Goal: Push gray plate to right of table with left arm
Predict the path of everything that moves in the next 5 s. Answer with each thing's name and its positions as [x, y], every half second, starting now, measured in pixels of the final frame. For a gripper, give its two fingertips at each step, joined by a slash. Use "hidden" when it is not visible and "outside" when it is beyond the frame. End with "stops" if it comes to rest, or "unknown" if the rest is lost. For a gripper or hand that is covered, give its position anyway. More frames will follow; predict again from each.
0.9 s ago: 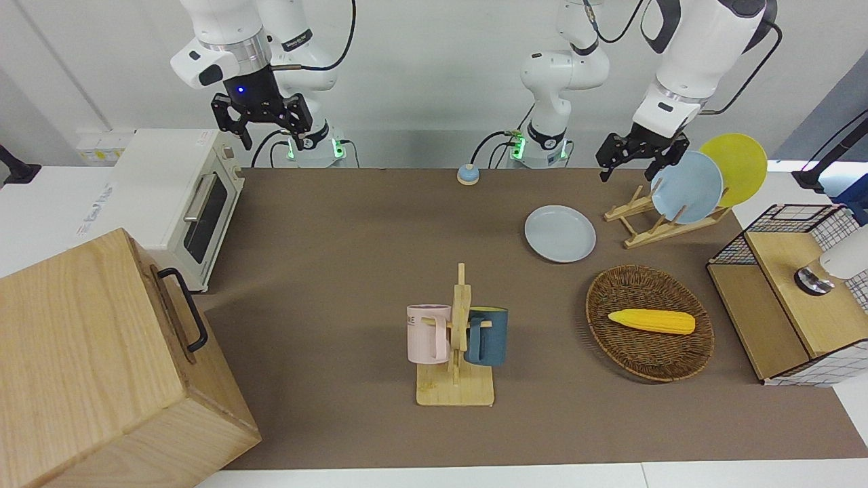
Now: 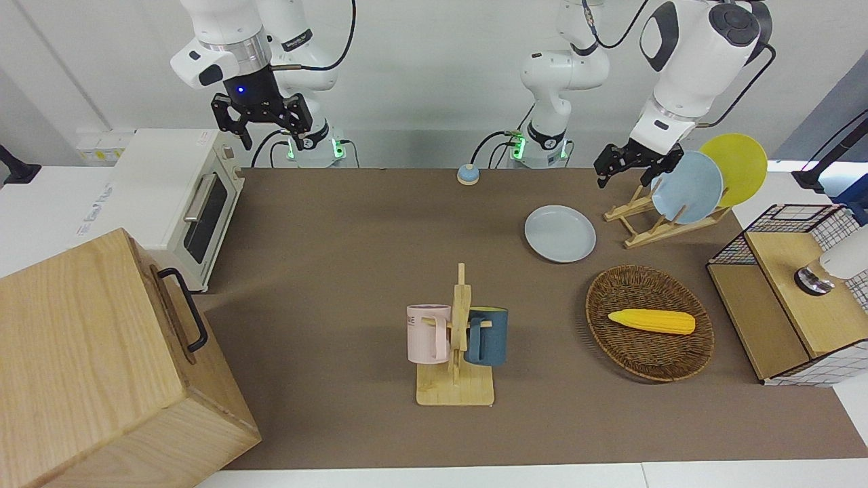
gray plate: [560, 233] [560, 233] [560, 233] [560, 233] [560, 233] [560, 233] [560, 233] [557, 232] [552, 230] [513, 230] [454, 226]
right gripper: [601, 187]/[644, 186] [596, 194]/[636, 192] [591, 201]/[629, 199] [587, 208]/[620, 206] [584, 214]/[608, 212] [580, 219]/[599, 217] [578, 222]/[590, 222] [578, 224]/[585, 225] [578, 225]/[582, 226] [540, 223]/[544, 225] [481, 218]/[486, 220]

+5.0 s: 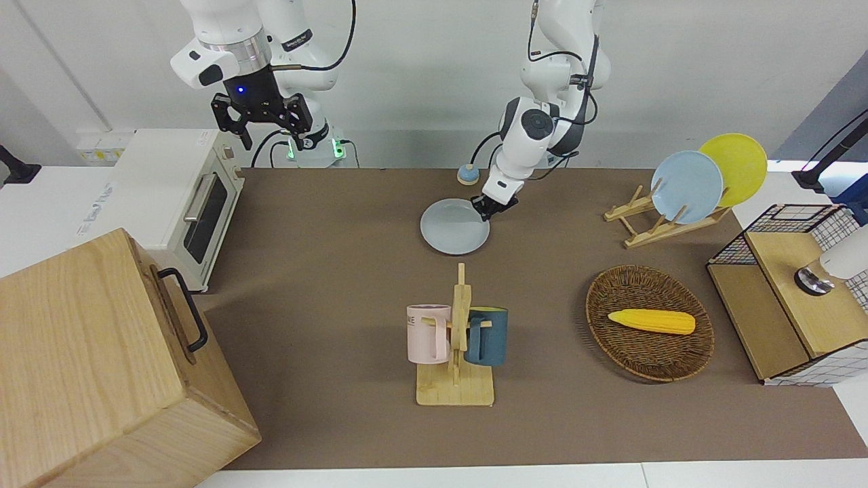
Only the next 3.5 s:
gray plate: [454, 226] [411, 230] [383, 230] [376, 233] stops
right gripper: [481, 218]/[486, 220] [441, 223]/[445, 224] [412, 223]/[417, 224] [403, 226]/[414, 226] [413, 225]/[443, 224] [464, 219]/[497, 217] [522, 216]/[560, 214] [583, 190]/[625, 187]

